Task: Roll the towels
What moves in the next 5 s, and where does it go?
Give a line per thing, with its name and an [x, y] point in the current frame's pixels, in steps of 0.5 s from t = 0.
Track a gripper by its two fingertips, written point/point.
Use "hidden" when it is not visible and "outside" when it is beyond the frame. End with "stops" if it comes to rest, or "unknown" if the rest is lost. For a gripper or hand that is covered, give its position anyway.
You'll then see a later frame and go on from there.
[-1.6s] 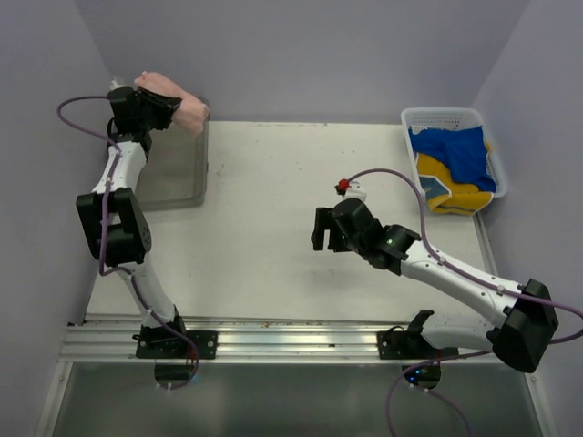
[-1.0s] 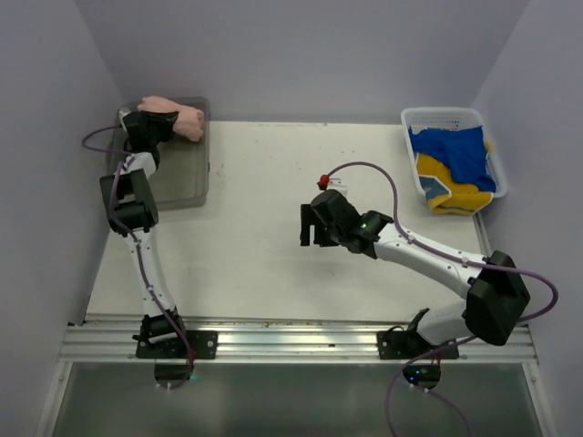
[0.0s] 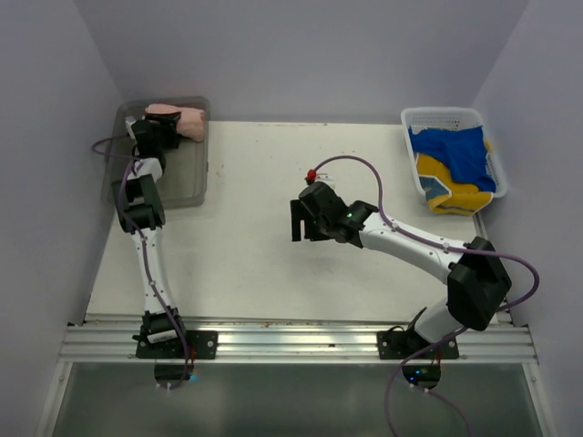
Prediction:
robot's left gripper: [181, 130]/[180, 115] [184, 138]/[182, 115] [184, 141]/[183, 118] [182, 137]/[182, 114] [182, 127]/[182, 105] [185, 136]/[187, 114] [181, 132]/[185, 110] [187, 129]/[197, 108] [225, 137]/[253, 127] [264, 218]/[295, 223] [260, 221]/[291, 227]
robot's right gripper: [294, 234]/[320, 231] [294, 233]/[319, 230] [294, 236]/[319, 232] [293, 238]/[318, 234] [293, 241]/[318, 236] [290, 241]/[315, 237] [287, 246]/[312, 240] [291, 242]/[318, 236] [348, 212]/[379, 216] [429, 156]/[455, 172] [444, 143]/[464, 157]

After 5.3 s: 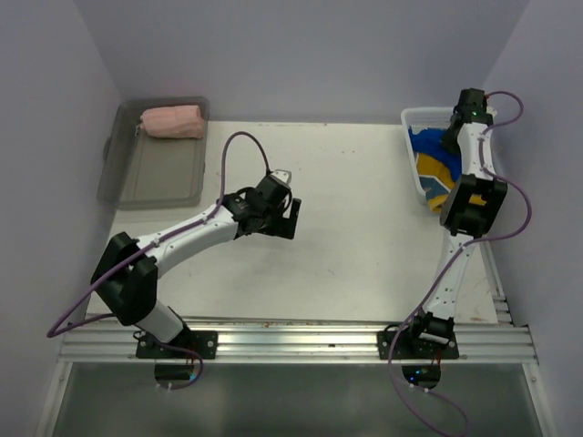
blue towel: [457, 154] [439, 134] [393, 147] [321, 231] [311, 245] [303, 240] [292, 239] [285, 240] stops
robot's left gripper: [261, 225]/[291, 231] [261, 220]/[292, 227] [250, 206]/[282, 208] [230, 205]/[260, 203] [267, 266]/[292, 273] [276, 267]/[276, 267] [240, 238]/[255, 241] [232, 260]/[250, 261] [238, 270]/[248, 270] [245, 269]/[245, 269] [245, 268]/[245, 268]
robot's right gripper: [448, 151]/[449, 152] [464, 130]/[464, 130] [394, 105]/[394, 105] [328, 221]/[347, 224] [357, 240]/[374, 244] [356, 243]/[356, 243] [318, 269]/[327, 271] [329, 270]/[345, 273] [329, 269]/[342, 271] [326, 269]/[335, 270] [322, 266]/[329, 268]

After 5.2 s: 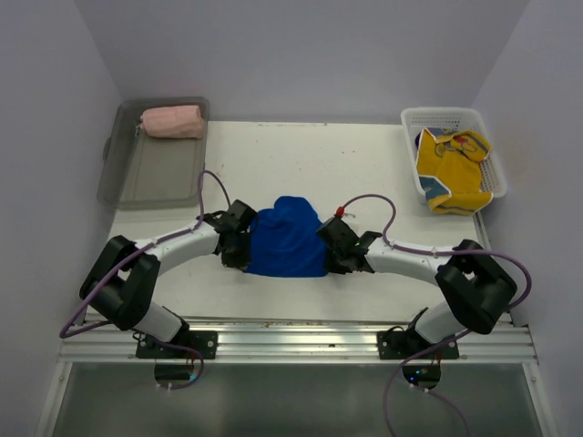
blue towel: [286, 240] [291, 216] [295, 204] [293, 210] [295, 232] [300, 233] [298, 229] [297, 225] [297, 223] [298, 220] [298, 214]
robot's left gripper: [245, 267]/[245, 267] [256, 214]/[256, 214] [245, 163]/[245, 163] [225, 178]/[225, 178] [231, 203]/[231, 203] [249, 199]/[249, 199] [245, 182]/[245, 182] [250, 222]/[250, 222] [251, 238]/[251, 238] [248, 199]/[248, 199] [248, 189]/[248, 189]
robot's right gripper: [327, 268]/[327, 268] [334, 214]/[334, 214] [350, 179]/[350, 179] [357, 192]/[357, 192] [356, 216]/[356, 216] [342, 187]/[342, 187] [337, 180]/[337, 180] [344, 215]/[344, 215] [346, 231]/[346, 231] [339, 184]/[339, 184] [334, 170]/[334, 170]

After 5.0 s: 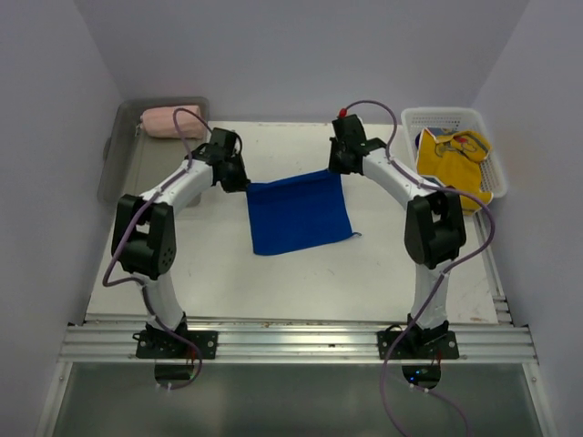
blue towel: [298, 214] [300, 225] [301, 227] [301, 228] [301, 228] [300, 231] [300, 234] [299, 239] [298, 247] stops
robot's left gripper: [248, 189]/[248, 189] [254, 218]/[254, 218] [256, 235]/[256, 235] [255, 240]/[255, 240] [250, 249]/[259, 247] [255, 223]/[255, 223] [261, 242]/[261, 242] [259, 235]/[259, 235] [257, 234]/[257, 234] [262, 237]/[262, 237] [265, 201]/[265, 201]
robot's right gripper: [334, 170]/[334, 170] [344, 203]/[344, 203] [348, 222]/[348, 222] [347, 228]/[347, 228] [345, 227]/[352, 228] [347, 211]/[351, 211] [344, 217]/[344, 217] [337, 254]/[337, 254] [338, 245]/[340, 245] [340, 249]/[340, 249] [321, 278]/[321, 278]

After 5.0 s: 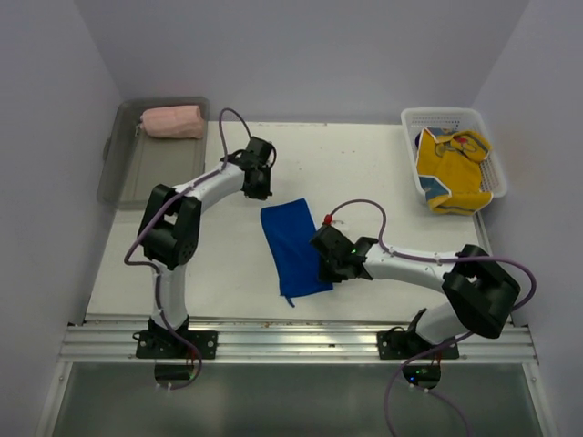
robot's left gripper: [264, 198]/[264, 198] [264, 220]/[264, 220] [262, 265]/[272, 265] [262, 292]/[278, 292] [272, 297]/[280, 296] [274, 294]/[274, 294] [273, 282]/[273, 282] [273, 289]/[281, 289] [288, 274]/[288, 274] [277, 277]/[277, 277] [256, 268]/[275, 268]
robot's right gripper: [320, 278]/[321, 278] [324, 265]/[325, 265] [317, 287]/[317, 286] [320, 292]/[329, 291] [320, 294]/[328, 293] [324, 291]/[324, 291] [320, 278]/[320, 278] [327, 284]/[333, 283] [319, 275]/[320, 275] [311, 277]/[312, 277] [303, 276]/[311, 275]

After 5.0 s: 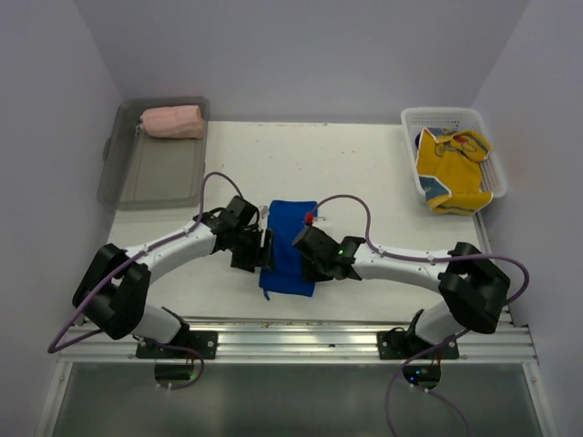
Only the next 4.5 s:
blue towel: [291, 248] [291, 248] [291, 248] [291, 248] [292, 241] [293, 235] stops
robot's left gripper: [255, 270]/[275, 270] [255, 288]/[267, 287] [263, 290]/[267, 289] [265, 289]/[265, 289] [269, 271]/[269, 271] [273, 257]/[273, 257] [272, 250]/[272, 250] [274, 243]/[274, 243] [273, 242]/[273, 242] [273, 224]/[273, 224]
robot's right gripper: [303, 276]/[312, 275] [311, 289]/[322, 290] [308, 290]/[318, 291] [313, 291]/[313, 291] [312, 278]/[312, 278] [318, 260]/[318, 260] [316, 249]/[316, 249] [316, 243]/[316, 243] [315, 241]/[315, 241] [314, 229]/[318, 230]

